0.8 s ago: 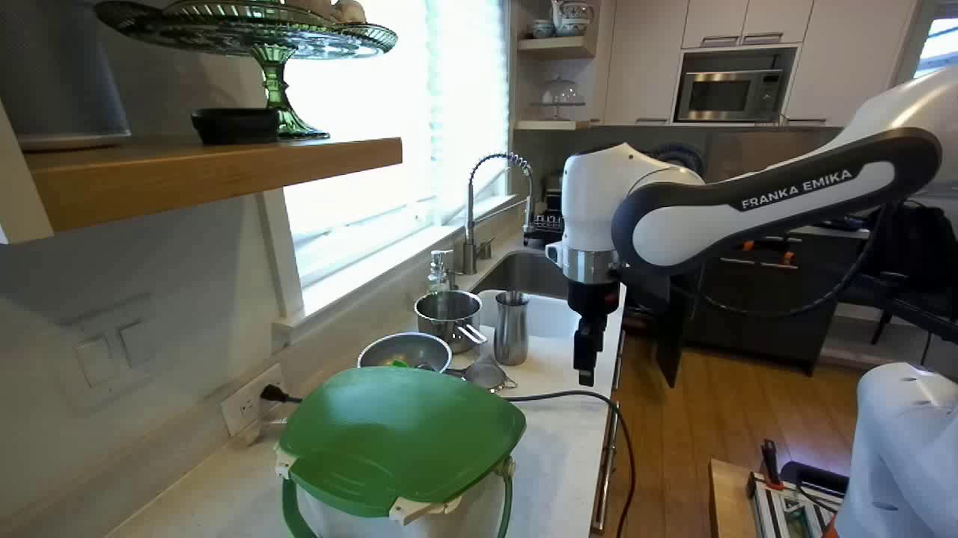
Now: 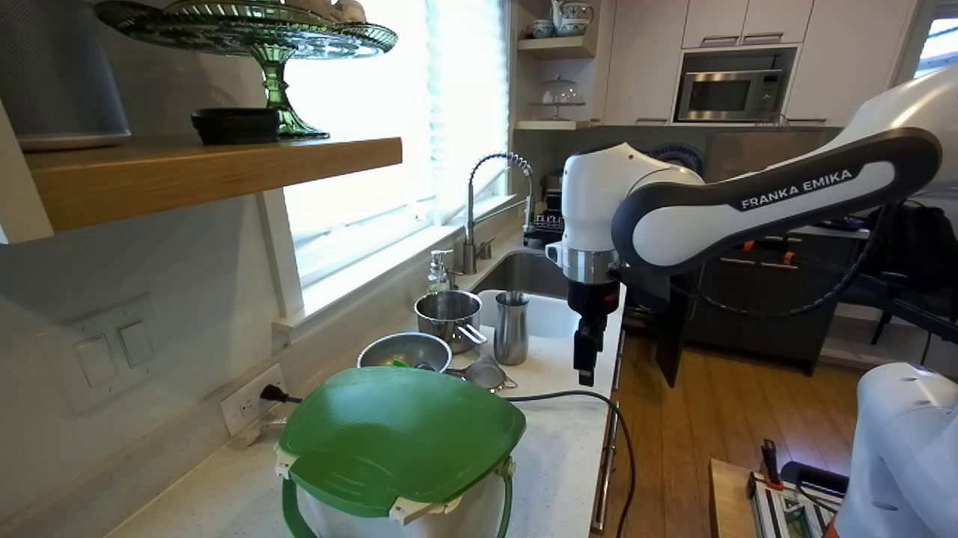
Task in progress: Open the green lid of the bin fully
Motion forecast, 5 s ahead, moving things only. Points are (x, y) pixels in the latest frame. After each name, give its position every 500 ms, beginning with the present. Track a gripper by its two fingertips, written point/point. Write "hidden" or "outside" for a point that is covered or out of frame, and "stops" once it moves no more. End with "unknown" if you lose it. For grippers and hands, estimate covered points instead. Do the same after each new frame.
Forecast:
gripper: (594, 351)/(585, 383) (594, 351)/(585, 383) (576, 339)/(561, 363) (538, 346)/(517, 354) (502, 364)/(486, 356) (496, 371)/(484, 356) (500, 390)/(502, 357) (500, 387)/(499, 353) (479, 394)/(472, 365) (455, 390)/(447, 356) (454, 398)/(446, 365)

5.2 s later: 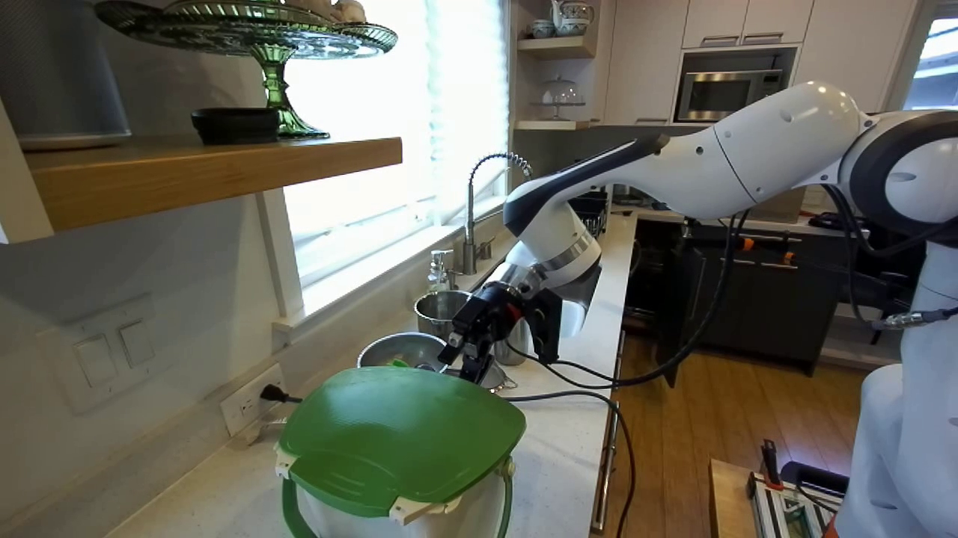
green bin lid: (401, 436) (401, 436) (398, 432) (395, 416) (388, 396) (378, 386) (367, 387) (356, 392) (354, 384) (348, 381) (361, 381)
gripper: (452, 398)/(443, 364) (449, 395)/(441, 360) (450, 386)/(443, 351) (450, 357)/(448, 320) (423, 319)/(425, 277) (387, 316)/(388, 263) (363, 308)/(369, 244) (344, 329)/(350, 260) (336, 317)/(345, 246) (332, 310)/(347, 236) (364, 301)/(375, 242)

